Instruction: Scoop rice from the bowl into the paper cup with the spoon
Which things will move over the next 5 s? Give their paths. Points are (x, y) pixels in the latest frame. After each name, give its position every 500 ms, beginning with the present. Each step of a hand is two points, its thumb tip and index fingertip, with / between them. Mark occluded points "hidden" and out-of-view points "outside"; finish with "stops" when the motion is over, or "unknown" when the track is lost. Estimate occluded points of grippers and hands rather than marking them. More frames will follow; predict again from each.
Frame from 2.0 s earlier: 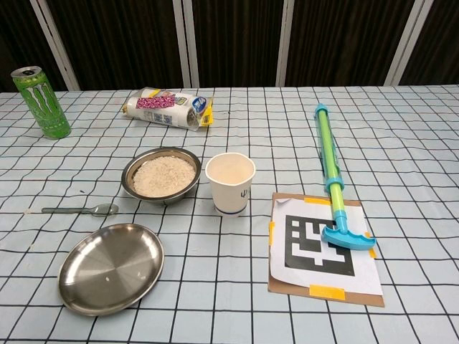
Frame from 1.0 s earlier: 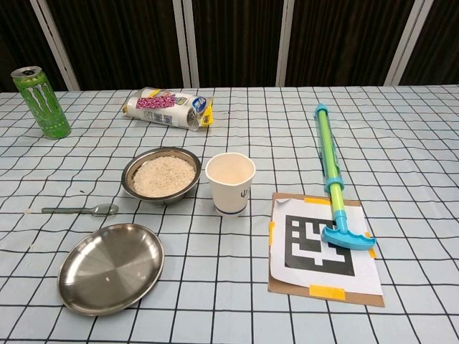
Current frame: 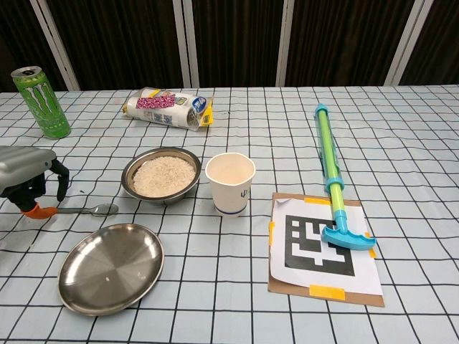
clear plastic spoon: (83, 210) (82, 211) (82, 212) (80, 184) (90, 145) (131, 130) (142, 135) (156, 134) (163, 135) (161, 151) (156, 166)
five-fingered robot hand: (56, 210)/(60, 200) (59, 214)/(61, 206) (60, 215)/(61, 208) (57, 188)/(57, 181) (65, 145)/(67, 137) (105, 118)/(110, 110) (125, 116)/(131, 109) (146, 113)/(152, 107) (156, 114)/(162, 108) (153, 132)/(160, 126) (144, 150)/(151, 144)

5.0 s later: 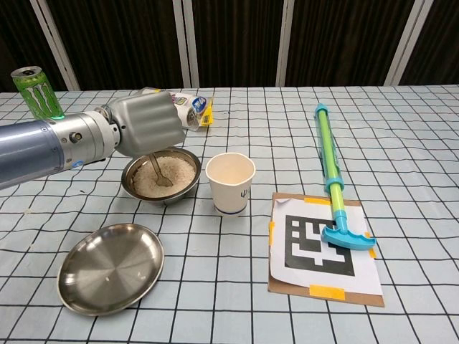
clear plastic spoon: (156, 166) (149, 171) (148, 167) (141, 157) (136, 153) (146, 145) (184, 138) (203, 141) (213, 139) (222, 140) (224, 137)
five-fingered robot hand: (144, 150)/(151, 144) (132, 160)/(138, 152) (125, 155)/(131, 147) (117, 147)/(121, 140) (111, 147)/(114, 140) (119, 141)/(122, 133) (156, 131)/(159, 122) (177, 127)/(182, 119) (194, 118)/(200, 111) (212, 115)/(220, 110) (215, 110)/(223, 105)

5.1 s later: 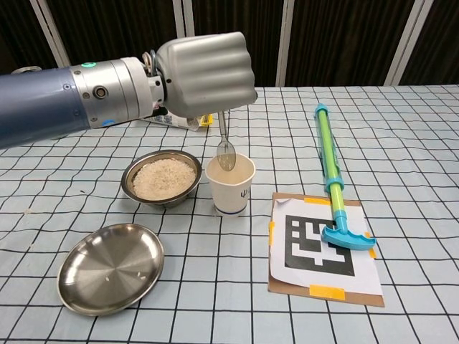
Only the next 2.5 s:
clear plastic spoon: (224, 136) (207, 125) (136, 168) (111, 239) (111, 249) (111, 249)
five-fingered robot hand: (214, 109)/(223, 103) (185, 106)/(191, 98) (109, 159)/(113, 150) (85, 230)/(90, 222) (60, 251)/(77, 220) (14, 193)/(61, 101)

